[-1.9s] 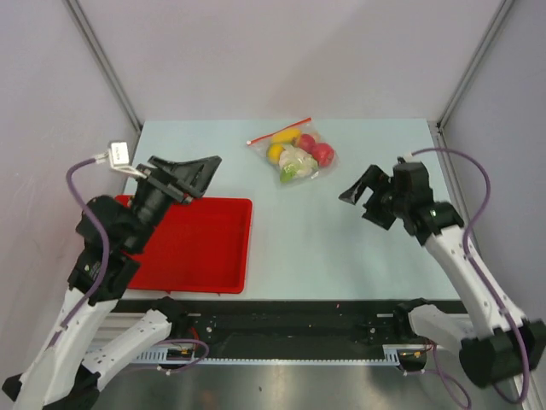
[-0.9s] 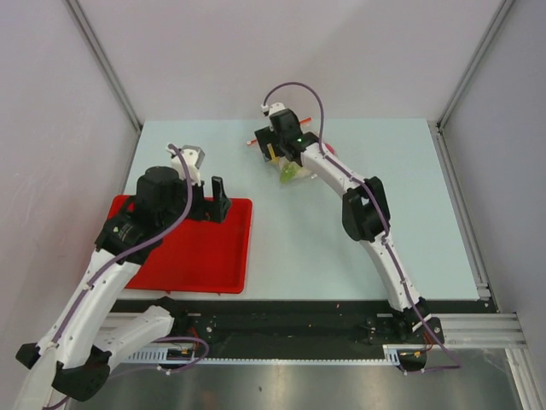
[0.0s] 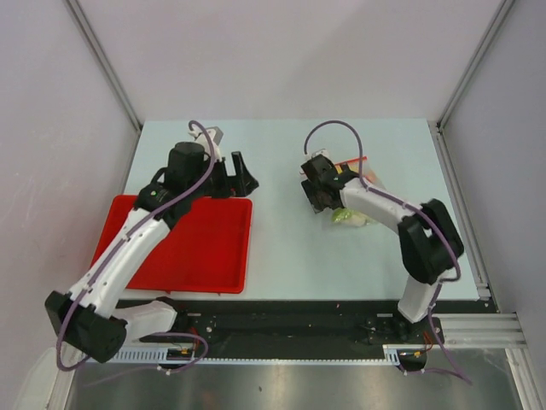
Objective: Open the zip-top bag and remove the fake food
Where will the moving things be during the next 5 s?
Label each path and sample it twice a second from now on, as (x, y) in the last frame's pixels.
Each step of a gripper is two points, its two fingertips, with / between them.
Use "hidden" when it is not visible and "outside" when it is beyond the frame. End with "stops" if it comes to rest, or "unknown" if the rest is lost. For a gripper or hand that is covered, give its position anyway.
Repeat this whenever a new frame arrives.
clear zip-top bag with red zipper: (345, 191) (345, 190) (345, 190) (345, 190) (332, 197) (332, 211) (331, 219) (331, 222) (338, 222) (327, 220) (329, 220)
oblong yellow fake fruit: (341, 174) (341, 174) (341, 174) (342, 174) (322, 182) (321, 188) (319, 195) (320, 201) (334, 201) (328, 197) (316, 192)
beige fake garlic bulb: (369, 177) hidden (369, 177) (369, 177) (342, 178) (338, 185) (335, 193) (336, 199) hidden hidden hidden
round green-yellow fake citrus: hidden (330, 192) (330, 192) (331, 192) (321, 207) (319, 221) (317, 232) (327, 238) (332, 243) (324, 244) (336, 235)
robot's left gripper: (230, 185)/(257, 184) (286, 168)/(305, 163) (305, 169)/(323, 162) (317, 171)/(318, 171) (306, 188)/(306, 187) (314, 210)/(315, 210) (312, 208)/(312, 207) (314, 215)/(321, 207) (325, 212)/(325, 212) (325, 212)/(325, 212) (317, 209)/(322, 204)
robot's right gripper: (324, 204)/(350, 193) (340, 203)/(370, 210) (362, 209)/(390, 221) (361, 217)/(389, 229) (330, 228)/(359, 220) (312, 231)/(333, 215) (315, 227)/(315, 227) (328, 234)/(328, 234) (324, 244)/(338, 228) (317, 241)/(333, 224) (334, 213)/(334, 213)

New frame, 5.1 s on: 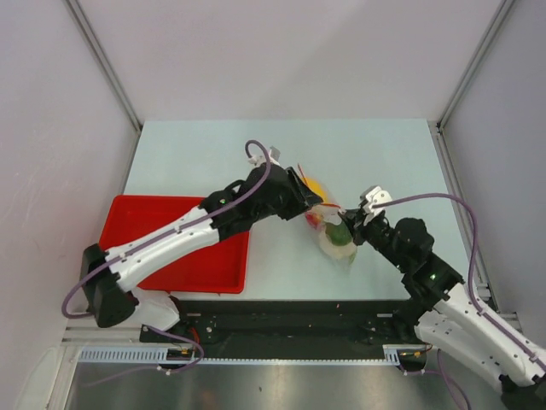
clear zip-top bag with red zipper: (330, 220) (334, 237) (334, 246) (332, 246) (331, 245) (331, 242) (333, 239) (337, 229) (328, 223) (325, 219) (326, 218)
oblong yellow fake fruit: (314, 191) (315, 204) hidden (303, 218) (302, 218) (299, 217) (302, 214) (312, 209) (307, 203) (310, 199) (315, 199)
round green-yellow fake citrus: (339, 233) (340, 246) (341, 253) (341, 254) (342, 254) (346, 253) (351, 250) (357, 243) (345, 243) (336, 242) (336, 243)
robot's left gripper: (311, 205)/(321, 199) (321, 201)/(327, 218) (333, 216)/(332, 230) (343, 221)/(342, 231) (344, 224)/(344, 224) (347, 224)/(347, 224) (345, 217)/(345, 217) (295, 193)/(295, 193) (285, 181)/(285, 181) (294, 183)/(294, 183) (298, 184)/(298, 184)
robot's right gripper: (338, 212)/(338, 212) (335, 220)/(335, 220) (334, 229)/(334, 229) (334, 230)/(334, 230) (335, 232)/(337, 228) (341, 227)/(341, 227) (355, 218)/(355, 218) (373, 217)/(373, 217) (363, 224)/(372, 220) (343, 208)/(366, 202) (327, 205)/(346, 199)

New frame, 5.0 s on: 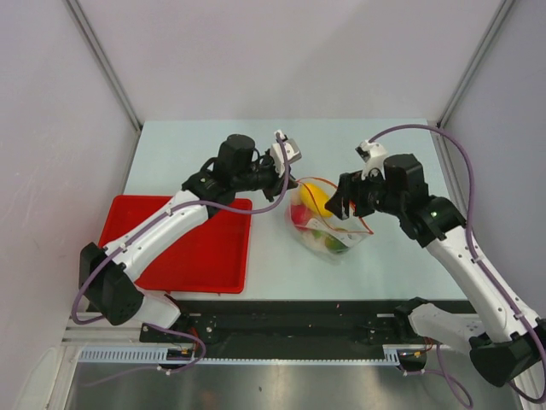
clear zip-top bag with red zipper: (326, 218) (319, 219) (315, 225) (316, 228) (313, 229) (317, 231) (322, 230) (326, 229) (330, 232) (325, 233) (325, 234)
oblong yellow fake fruit: (316, 199) (318, 211) (315, 217) (314, 219) (317, 220) (320, 220) (332, 214) (335, 216) stops
round green-yellow fake citrus: (336, 243) (331, 244) (328, 249) (328, 250) (325, 250) (323, 250) (322, 249) (328, 251) (337, 256) (329, 253) (323, 251)
robot's left gripper: (298, 184)/(298, 184) (294, 166)/(305, 178) (315, 194)/(322, 196) (301, 217)/(314, 217) (292, 213)/(317, 215) (307, 212)/(327, 213) (319, 213)/(334, 215) (331, 207)/(331, 207) (324, 213)/(337, 214) (322, 219)/(344, 217) (329, 213)/(345, 213)
robot's right gripper: (327, 205)/(346, 199) (340, 205)/(340, 205) (328, 211)/(328, 211) (327, 212)/(327, 212) (327, 211)/(327, 211) (332, 213)/(332, 213) (340, 217)/(340, 217) (351, 218)/(351, 218) (353, 218)/(353, 218) (340, 217)/(340, 217) (343, 219)/(343, 219)

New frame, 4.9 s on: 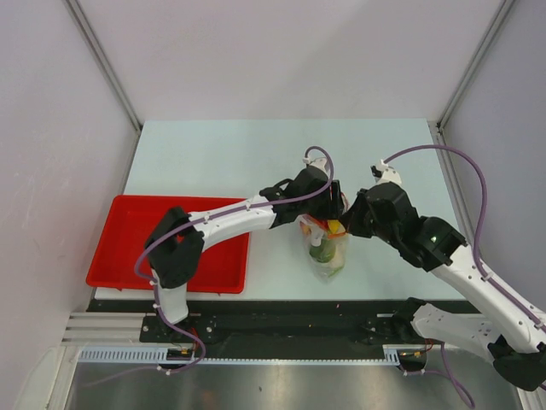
oblong yellow fake fruit: (334, 220) (333, 219) (308, 204) (247, 239) (225, 262) (229, 268) stops
round green-yellow fake citrus: (322, 250) (326, 253) (333, 254) (330, 254) (329, 254) (329, 254) (326, 258) (321, 258) (324, 257) (324, 254) (325, 247)
robot's left gripper: (329, 214)/(345, 213) (327, 212)/(343, 214) (299, 195)/(315, 200) (215, 231)/(233, 228) (218, 259)/(235, 258) (222, 259)/(244, 255) (291, 218)/(302, 219) (332, 215)/(332, 215) (322, 218)/(323, 218) (320, 216)/(327, 218) (321, 210)/(339, 215)
robot's right gripper: (341, 219)/(341, 219) (353, 219)/(353, 219) (363, 221)/(363, 221) (361, 218)/(361, 218) (359, 218)/(359, 218) (357, 219)/(357, 219) (352, 225)/(352, 225) (341, 226)/(341, 226) (347, 224)/(347, 224) stops

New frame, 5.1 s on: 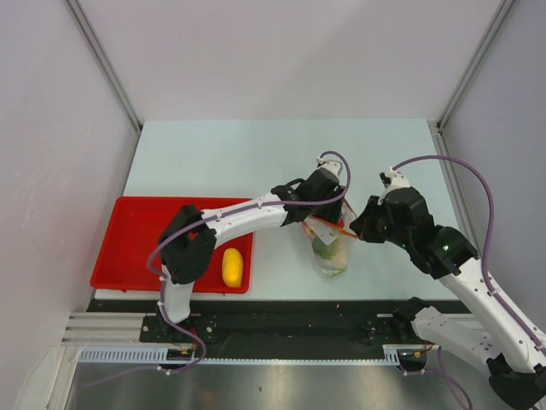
beige fake garlic bulb: hidden hidden (337, 204) (250, 217) (233, 237) hidden (240, 239) stops
round green-yellow fake citrus: (326, 246) (328, 245) (328, 250) (333, 248) (334, 247) (334, 247) (332, 248) (328, 249) (329, 249) (331, 250) (335, 253)
robot's left gripper: (322, 210)/(339, 215) (328, 209)/(335, 210) (331, 200)/(339, 203) (240, 215)/(251, 214) (220, 236)/(235, 232) (222, 240)/(247, 237) (254, 219)/(272, 216) (311, 226)/(327, 228) (333, 202)/(345, 204) (326, 218)/(341, 222) (335, 222)/(349, 228)
robot's right gripper: (352, 225)/(352, 225) (355, 229)/(355, 229) (358, 227)/(358, 227) (365, 223)/(365, 223) (366, 223)/(366, 223) (365, 223)/(365, 223) (362, 225)/(362, 225) (360, 227)/(360, 227) (361, 225)/(361, 225) (356, 221)/(356, 221) (357, 217)/(357, 217)

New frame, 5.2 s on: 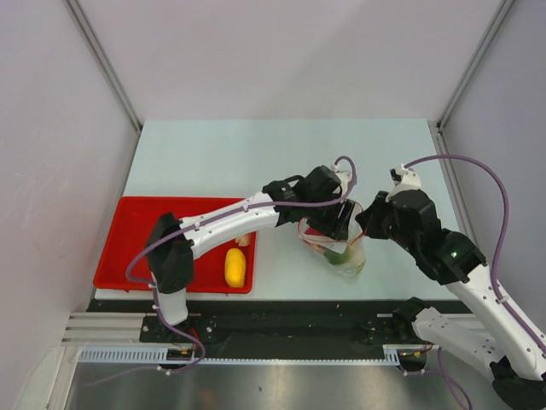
clear zip-top bag with red zipper: (334, 238) (339, 246) (340, 247) (339, 245) (325, 240) (323, 234) (342, 226) (356, 220) (358, 221) (361, 223) (363, 224)
round green-yellow fake citrus: (337, 254) hidden hidden hidden hidden (338, 239) (356, 216) (352, 204) (306, 212) (259, 220) (230, 225)
robot's left gripper: (332, 231)/(347, 239) (334, 252)/(352, 267) (339, 254)/(353, 265) (335, 252)/(348, 263) (326, 241)/(340, 252) (323, 235)/(337, 245) (347, 206)/(364, 214) (358, 198)/(375, 198) (275, 196)/(291, 198) (213, 224)/(229, 217) (219, 224)/(235, 217)
robot's right gripper: (358, 216)/(358, 216) (363, 223)/(363, 223) (363, 225)/(363, 225) (373, 229)/(373, 229) (364, 225)/(364, 225) (359, 220)/(359, 220) (377, 225)/(377, 225) (381, 222)/(381, 222) (391, 219)/(391, 219) (394, 219)/(394, 219) (389, 219)/(389, 219)

